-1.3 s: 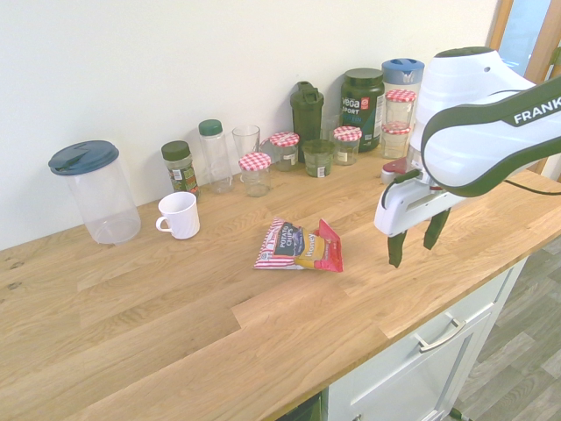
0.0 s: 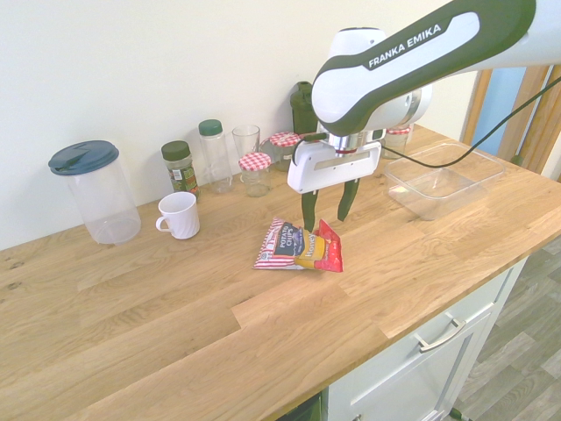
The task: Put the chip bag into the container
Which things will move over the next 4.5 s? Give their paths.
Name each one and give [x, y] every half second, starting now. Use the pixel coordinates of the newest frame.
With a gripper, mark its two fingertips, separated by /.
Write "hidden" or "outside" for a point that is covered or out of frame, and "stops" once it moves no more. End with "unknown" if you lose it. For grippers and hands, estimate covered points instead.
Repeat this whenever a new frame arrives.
red and white chip bag: [300, 247] [300, 247] [302, 247] [304, 247] [305, 244] [342, 199] [423, 169] [460, 165] [457, 171] [455, 176]
robot gripper: [309, 232]/[341, 220] [308, 237]/[339, 228] [310, 241]/[335, 231] [314, 242]/[329, 234] [318, 239]/[325, 234] [353, 188]/[359, 185] [433, 157]/[439, 154] [470, 151]/[477, 149] [467, 149]/[477, 148] [464, 148]/[477, 147]

